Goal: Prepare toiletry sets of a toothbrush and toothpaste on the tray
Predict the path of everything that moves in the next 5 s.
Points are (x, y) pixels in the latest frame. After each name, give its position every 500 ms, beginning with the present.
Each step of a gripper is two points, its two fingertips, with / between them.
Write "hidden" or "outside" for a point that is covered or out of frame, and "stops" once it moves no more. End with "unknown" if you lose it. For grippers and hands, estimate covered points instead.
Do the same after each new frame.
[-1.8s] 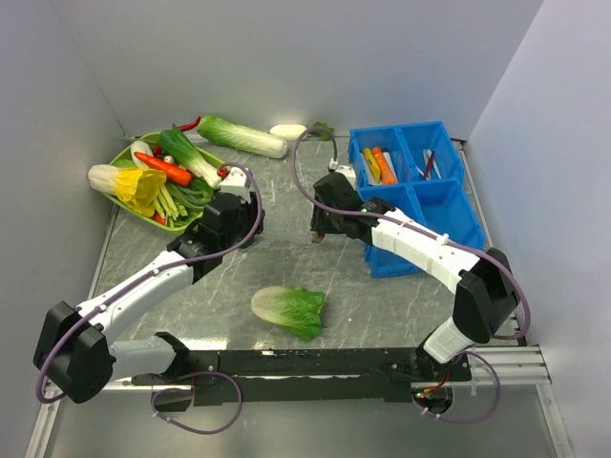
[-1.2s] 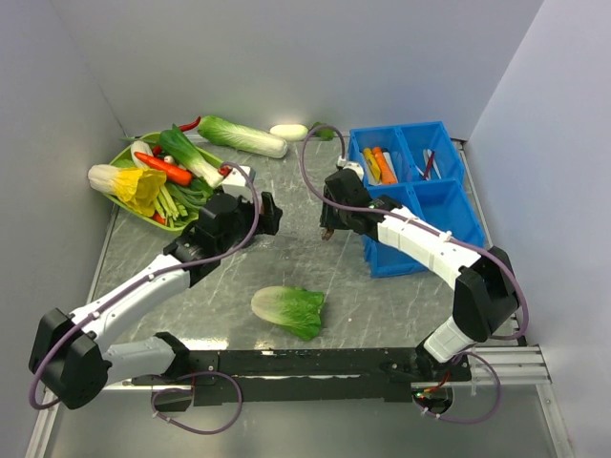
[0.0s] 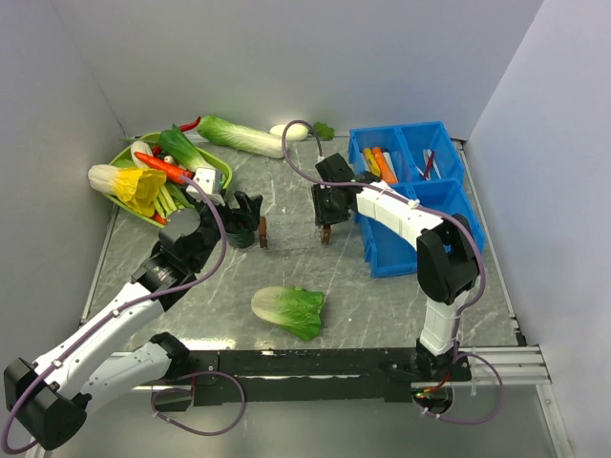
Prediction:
robot's left gripper: (226, 190)/(260, 195) (226, 190)/(260, 195) (227, 190)/(261, 196) (228, 191)/(262, 197) (229, 191)/(263, 197) (229, 191)/(263, 197) (229, 191)/(263, 197) (229, 191)/(263, 197) (228, 191)/(262, 197) (214, 186)/(249, 189) (207, 185)/(241, 187)
robot's right gripper: (319, 224)/(329, 222) (319, 224)/(329, 222) (315, 221)/(325, 220) (314, 223)/(324, 222) (313, 223)/(323, 222) (313, 223)/(323, 223) (313, 222)/(323, 221) (309, 221)/(325, 220) (307, 210)/(329, 208) (350, 182)/(368, 184) (372, 178)/(383, 179)

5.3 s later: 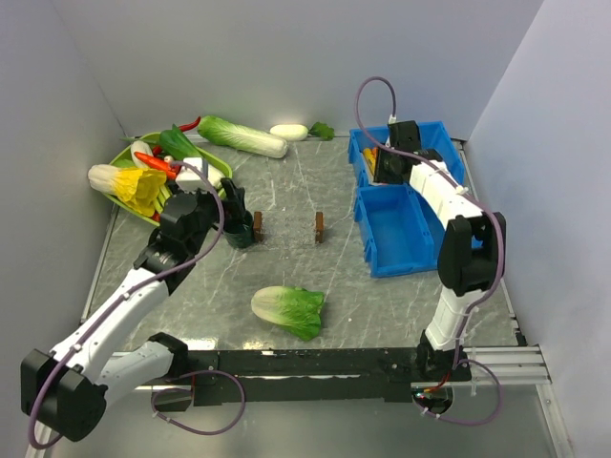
yellow toothpaste tube: (372, 165) (372, 165) (372, 165) (372, 165) (372, 165) (372, 165) (372, 165) (376, 153) (383, 126) (343, 150) (325, 196)
robot's left gripper: (209, 189)/(242, 188) (217, 199)/(249, 197) (213, 196)/(245, 191) (206, 199)/(238, 192) (202, 199)/(235, 190) (198, 209)/(231, 199) (200, 207)/(235, 203) (209, 198)/(244, 199) (240, 186)/(271, 193) (272, 180)/(298, 191) (264, 184)/(291, 207)
robot's right gripper: (376, 180)/(385, 181) (375, 181)/(385, 181) (377, 175)/(385, 175) (378, 165)/(385, 164) (376, 171)/(384, 171) (378, 169)/(382, 169) (378, 178)/(378, 178) (379, 173)/(379, 173) (389, 142)/(389, 142) (357, 164)/(357, 164) (336, 210)/(336, 210)

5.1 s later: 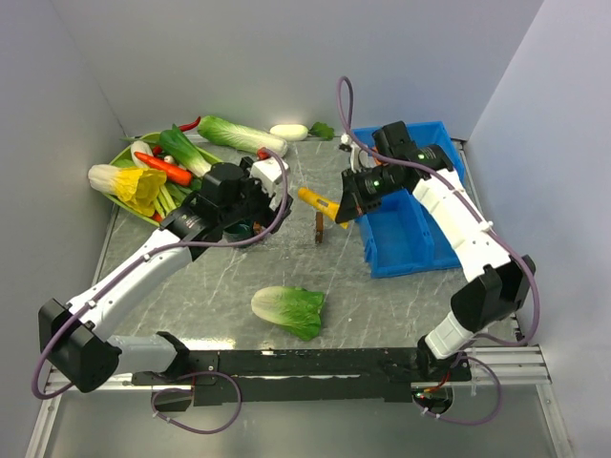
yellow toothpaste tube: (323, 205) (313, 233) (312, 245) (311, 249) (305, 249) (309, 248) (312, 247) (312, 248) (313, 246) (315, 239) (318, 212)
robot's left gripper: (265, 186)/(290, 211) (282, 207)/(300, 238) (292, 227)/(305, 262) (296, 234)/(305, 256) (299, 250)/(304, 259) (308, 253)/(313, 257) (310, 253)/(315, 257) (309, 254)/(314, 258) (310, 252)/(315, 256) (294, 237)/(321, 255) (241, 211)/(274, 214)
robot's right gripper: (337, 221)/(337, 221) (327, 246)/(327, 246) (325, 258)/(325, 258) (324, 260)/(324, 260) (323, 249)/(328, 247) (324, 228)/(337, 226) (324, 222)/(329, 221) (321, 225)/(326, 224) (323, 227)/(323, 227) (324, 224)/(324, 224) (332, 198)/(332, 198)

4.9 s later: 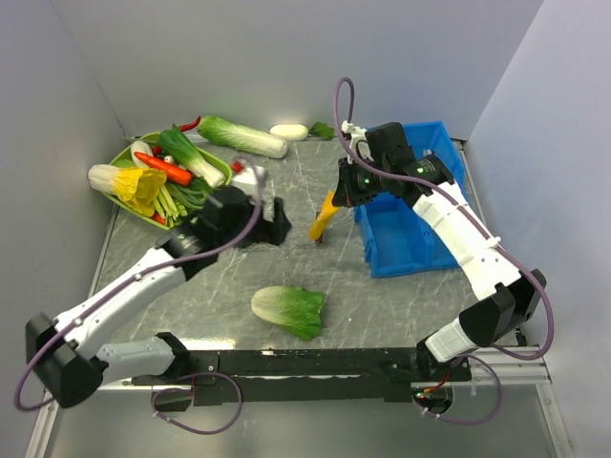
yellow toothpaste tube: (324, 216) (286, 194) (269, 196) (266, 202) (266, 201) (268, 203) (269, 207) (270, 206) (271, 209) (271, 213) (271, 216)
robot's left gripper: (259, 218)/(290, 225) (189, 198)/(222, 187) (177, 197)/(212, 189) (180, 200)/(216, 195) stops
robot's right gripper: (333, 202)/(333, 202) (300, 183)/(300, 183) (264, 190)/(264, 190) (269, 192)/(269, 192) (269, 192)/(269, 192) (269, 193)/(269, 193) (269, 198)/(269, 198) (270, 197)/(270, 197) (271, 201)/(271, 201) (270, 204)/(270, 204) (269, 206)/(269, 206)

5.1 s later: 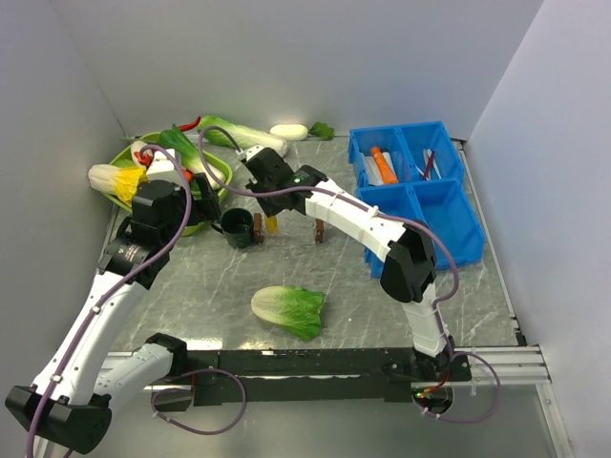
robot's left gripper: (180, 200)/(216, 195) (180, 200)/(216, 195) (180, 200)/(216, 195) (174, 200)/(211, 194) (175, 199)/(210, 188) (178, 204)/(212, 190) (179, 205)/(212, 190) (178, 204)/(210, 187) (176, 205)/(207, 186) (179, 198)/(210, 179) (177, 194)/(209, 175)
robot's right gripper: (270, 207)/(270, 207) (270, 209)/(270, 209) (263, 213)/(274, 205) (262, 205)/(288, 193) (294, 161)/(323, 154) (353, 148)/(377, 147) (372, 161)/(387, 160) (378, 169)/(391, 167) (382, 174)/(395, 172) (381, 174)/(394, 172) (386, 171)/(387, 171)

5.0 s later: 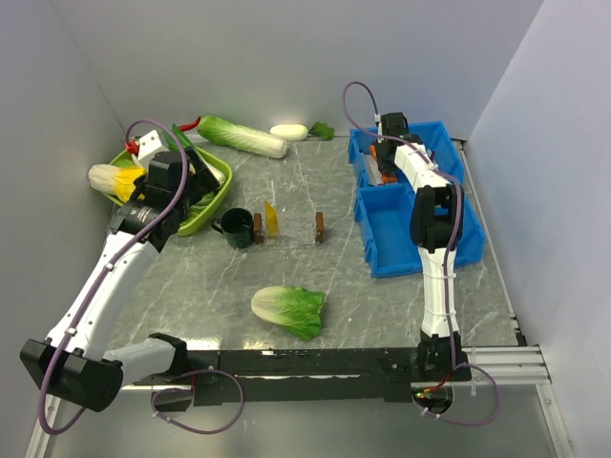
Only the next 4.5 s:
orange toothpaste tube: (382, 164) (382, 161) (382, 150) (383, 132) (327, 165) (304, 181) (302, 186) (301, 191) (305, 190) (299, 195)
robot's left gripper: (177, 194)/(209, 175) (181, 192)/(212, 174) (187, 188)/(219, 172) (217, 168)/(248, 157) (264, 162)/(289, 154) (266, 181)/(288, 169) (268, 180)/(289, 166) (278, 177)/(290, 167) (288, 180)/(295, 175) (283, 184)/(289, 180)
robot's right gripper: (386, 172)/(388, 171) (385, 171)/(385, 171) (386, 155)/(386, 155) (385, 141)/(385, 141) (336, 171)/(336, 171) (311, 190)/(311, 190) (307, 192)/(307, 192) (306, 196)/(306, 196) (310, 197)/(310, 197) (309, 202)/(331, 184)

